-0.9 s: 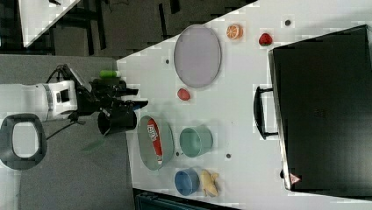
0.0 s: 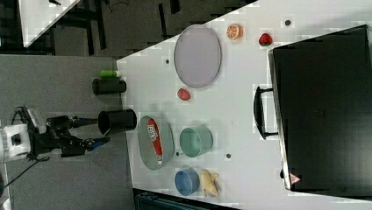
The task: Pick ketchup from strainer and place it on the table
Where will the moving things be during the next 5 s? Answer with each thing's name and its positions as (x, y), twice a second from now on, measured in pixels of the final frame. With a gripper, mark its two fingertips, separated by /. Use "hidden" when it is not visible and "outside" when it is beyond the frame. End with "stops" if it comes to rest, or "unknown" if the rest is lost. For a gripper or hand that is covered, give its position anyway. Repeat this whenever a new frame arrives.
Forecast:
red ketchup bottle: (155, 139) (155, 139) (155, 139) (155, 139) (155, 139) (155, 138) (149, 138) (133, 138) (117, 138) (139, 113) (163, 96)
black robot gripper: (98, 121)/(110, 139) (101, 137)/(112, 147) (115, 143)/(124, 147) (132, 145)/(140, 144) (142, 142)/(149, 141) (149, 138)/(156, 137) (147, 135)/(154, 135) (131, 136)/(138, 136) (115, 137)/(122, 136) (137, 111)/(145, 112) (162, 92)/(169, 95)

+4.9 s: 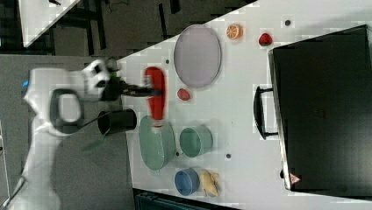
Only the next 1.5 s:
red ketchup bottle: (156, 95) (187, 102) (217, 110) (222, 115)
black robot gripper: (154, 90)/(162, 93) (187, 99)/(194, 101) (217, 107)/(224, 109) (224, 112)/(231, 115)

